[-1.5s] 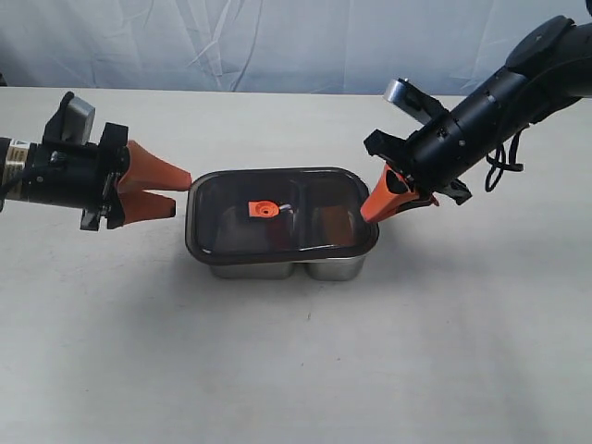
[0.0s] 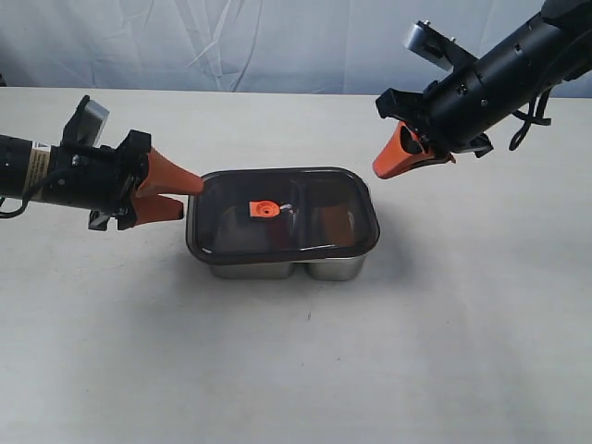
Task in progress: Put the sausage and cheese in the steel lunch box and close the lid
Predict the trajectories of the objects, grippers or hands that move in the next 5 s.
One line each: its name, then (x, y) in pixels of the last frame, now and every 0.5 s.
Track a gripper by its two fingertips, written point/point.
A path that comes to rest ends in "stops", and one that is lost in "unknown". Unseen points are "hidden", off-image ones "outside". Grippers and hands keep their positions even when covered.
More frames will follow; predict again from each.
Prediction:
robot's left gripper: (187, 214)/(205, 188) (184, 220)/(203, 197) (188, 221)/(206, 197) (186, 222)/(204, 198) (189, 216)/(206, 190) (187, 216)/(205, 192) (186, 221)/(204, 197) (150, 217)/(166, 191) (127, 154)/(128, 153) (20, 62)/(20, 62) outside
robot's right gripper: (378, 170)/(378, 170) (406, 185)/(406, 185) (416, 216)/(416, 216) (413, 210)/(413, 210) (402, 210)/(402, 210) (381, 206)/(424, 213) (393, 227)/(437, 230) (410, 207)/(457, 207) (449, 202)/(451, 202) (534, 186)/(535, 186) outside

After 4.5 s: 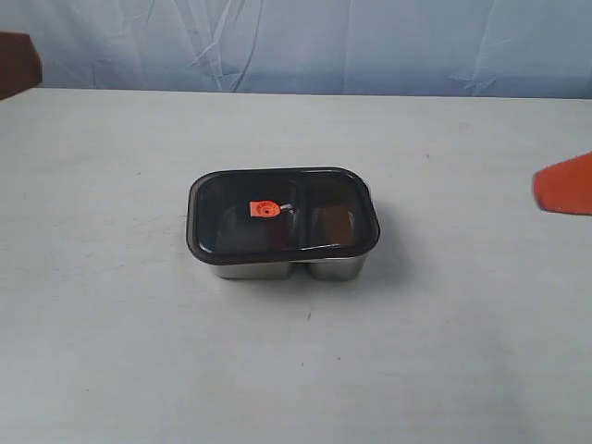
robot's left gripper: (20, 62)/(20, 62) outside outside outside outside outside outside outside stops
robot's right gripper: (534, 186)/(535, 186) outside outside outside outside outside outside outside stops

